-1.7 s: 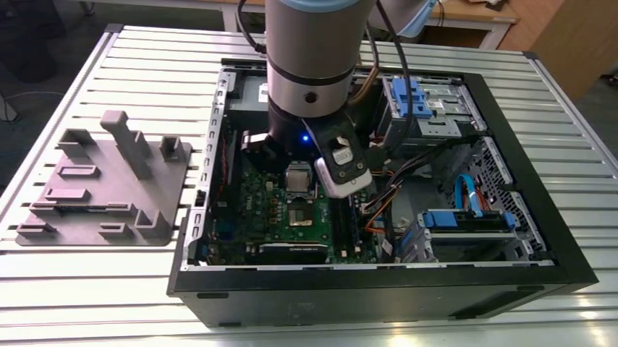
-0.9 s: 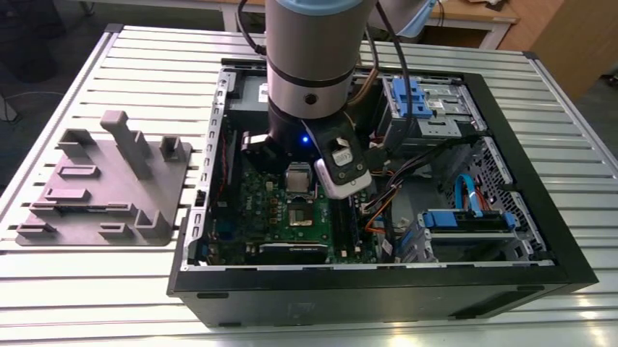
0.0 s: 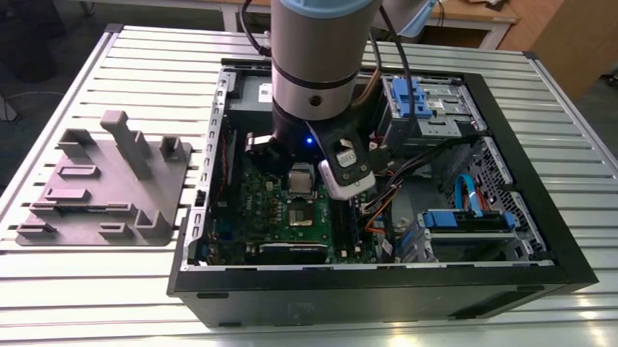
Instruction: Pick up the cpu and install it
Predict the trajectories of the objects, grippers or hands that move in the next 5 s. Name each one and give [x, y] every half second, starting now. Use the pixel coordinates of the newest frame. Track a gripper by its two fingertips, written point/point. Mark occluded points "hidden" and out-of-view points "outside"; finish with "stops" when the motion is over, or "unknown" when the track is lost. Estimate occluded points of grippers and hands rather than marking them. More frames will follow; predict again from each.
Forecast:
square silver CPU chip: [300, 181] [301, 183] [300, 185] [300, 188] [300, 191] [300, 194] [300, 197] stops
gripper: [316, 189]/[290, 189] [316, 191]/[290, 190] [316, 193]/[290, 193] [316, 196]/[290, 196] [316, 199]/[290, 199] [315, 202]/[290, 202] [315, 204]/[290, 204] stops

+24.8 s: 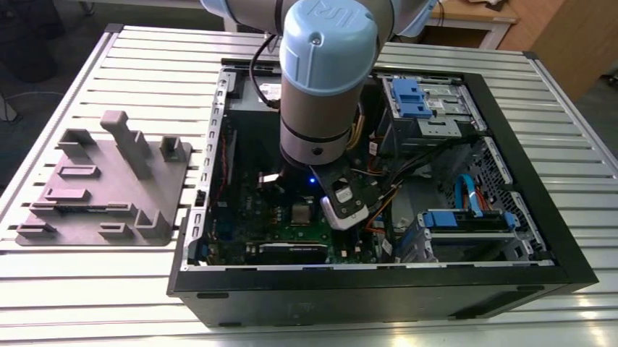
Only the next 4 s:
gripper: [317, 217]/[294, 218] [317, 217]/[294, 217] [317, 217]/[294, 217] [312, 217]/[300, 217] [306, 217]/[305, 217] stops

